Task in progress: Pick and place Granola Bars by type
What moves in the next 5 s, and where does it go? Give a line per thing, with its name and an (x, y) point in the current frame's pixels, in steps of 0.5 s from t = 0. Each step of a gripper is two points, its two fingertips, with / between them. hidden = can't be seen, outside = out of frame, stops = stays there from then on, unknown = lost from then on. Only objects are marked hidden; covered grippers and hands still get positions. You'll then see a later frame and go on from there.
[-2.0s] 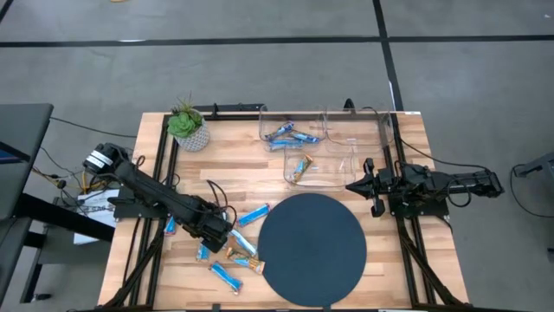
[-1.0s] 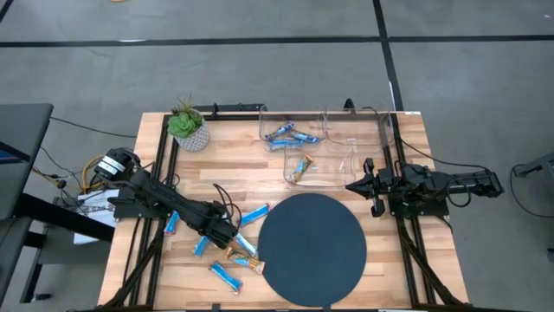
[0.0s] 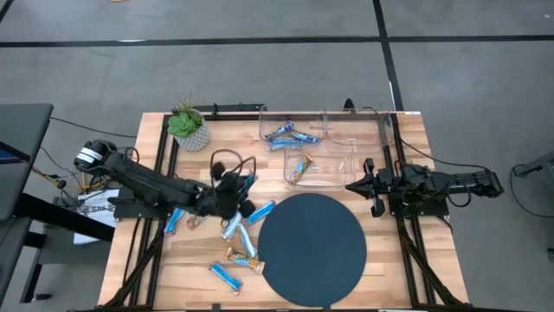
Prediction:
blue granola bar: (246, 186) (274, 159) (292, 178) (290, 178) (299, 179) (308, 181) (318, 183) stops
pale blue and gold granola bar: (234, 222) (234, 222) (234, 222) (234, 222) (234, 222) (234, 222) (234, 222) (234, 222) (234, 223) (235, 220) (260, 200)
robot's left gripper: (250, 177)/(254, 181) (285, 153)/(287, 159) (300, 175)/(299, 181) (295, 176)/(294, 182) (293, 165)/(294, 179) (276, 197)/(275, 209) (238, 221)/(242, 231) (230, 219)/(236, 227) (232, 220)/(238, 228) (234, 221)/(236, 224) (253, 198)/(255, 201)

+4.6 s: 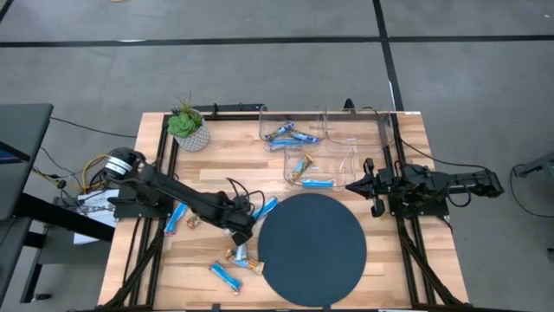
pale blue and gold granola bar: (235, 218) (268, 193) (295, 173) (302, 170) (309, 167) (309, 170) stops
robot's left gripper: (237, 218)/(238, 221) (265, 188)/(266, 191) (299, 173)/(300, 176) (310, 165)/(310, 169) (308, 162)/(308, 168) (307, 165)/(307, 177) (283, 188)/(284, 198) (255, 220)/(257, 230) (235, 231)/(242, 238) (238, 243)/(245, 249) (239, 241)/(244, 246)

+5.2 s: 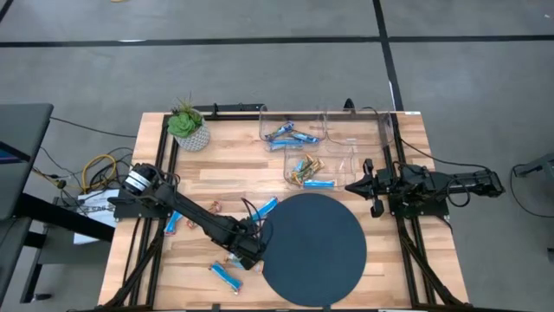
pale blue granola bar: (242, 246) (255, 244) (293, 185) (307, 169) (309, 176) stops
gold granola bar: (243, 263) (243, 263) (243, 263) (243, 263) (243, 263) (243, 263) hidden hidden hidden hidden (277, 233)
robot's left gripper: (239, 244)/(242, 248) (247, 239)/(248, 242) (290, 187)/(291, 189) (306, 169)/(306, 170) (304, 162)/(305, 170) (305, 188)/(303, 200) (268, 243)/(263, 254) (249, 255)/(246, 266) (245, 261)/(243, 272) (247, 264)/(246, 267) (274, 240)/(274, 242)

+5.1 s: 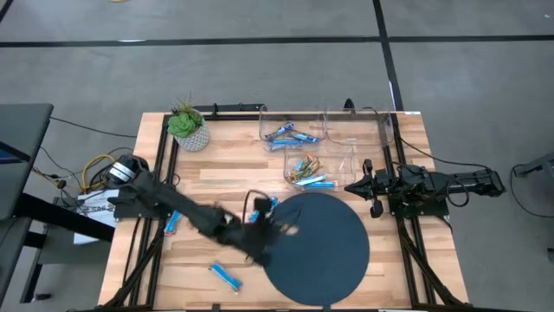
gold granola bar: (280, 229) (294, 195) (305, 168) (308, 167) stops
blue granola bar with red ends: (225, 277) (225, 277) (225, 277) (225, 277) (225, 277) (225, 277) (225, 277) (225, 277) (226, 277) (241, 263) (277, 214)
robot's left gripper: (284, 227)/(284, 230) (309, 181)/(309, 183) (308, 170)/(308, 173) (306, 168)/(306, 180) (284, 209)/(282, 221) (248, 232)/(248, 244) (225, 262)/(221, 274) (224, 270)/(219, 281) (227, 266)/(223, 276) (238, 262)/(238, 262) (270, 214)/(270, 215)

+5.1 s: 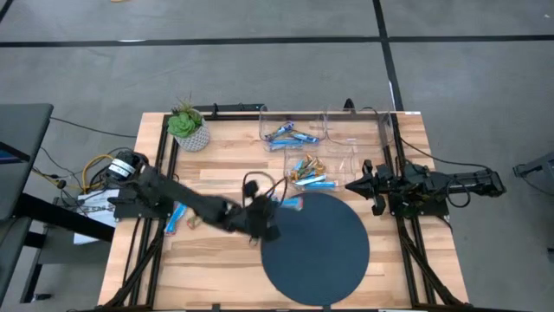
blue granola bar with red ends: (285, 203) (295, 188) (306, 174) (317, 159) (320, 156) (322, 153) hidden hidden hidden (343, 124) (343, 123)
robot's left gripper: (279, 204)/(279, 205) (306, 176)/(306, 176) (314, 165)/(314, 165) (313, 163)/(313, 163) (314, 165)/(314, 165) (309, 151)/(312, 157) (304, 161)/(308, 175) (284, 180)/(287, 192) (267, 183)/(271, 194) (260, 199)/(264, 209) (256, 208)/(260, 219)
robot's right gripper: (345, 187)/(345, 187) (347, 172)/(347, 172) (335, 171)/(336, 164) (320, 170)/(322, 156) (312, 162)/(314, 154) (314, 151)/(315, 148) (341, 117)/(343, 115) (354, 116)/(358, 115) (351, 118)/(364, 114) (344, 122)/(357, 117) (340, 126)/(352, 120)

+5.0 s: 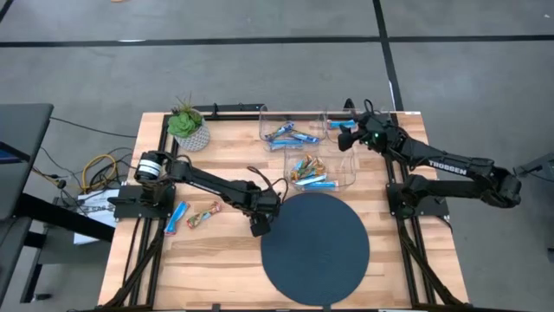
blue granola bar with red ends: hidden hidden (278, 171) (299, 153) (306, 157) (305, 159) (313, 148) (336, 119) hidden hidden hidden
robot's left gripper: (256, 208)/(260, 219) (259, 207)/(259, 209) (273, 176)/(273, 176) (297, 166)/(297, 166) (303, 170)/(303, 170) (302, 170)/(303, 170) (292, 160)/(297, 173) (270, 172)/(275, 186) (245, 184)/(249, 196) (232, 184)/(237, 196) (207, 198)/(212, 211)
robot's right gripper: (340, 126)/(352, 120) (333, 132)/(344, 124) (327, 147)/(333, 137) (314, 162)/(315, 149) (304, 167)/(304, 154) (300, 163)/(299, 159) (303, 145)/(303, 144) (334, 115)/(335, 114) (351, 116)/(353, 115) (340, 121)/(351, 116) (326, 126)/(336, 119)

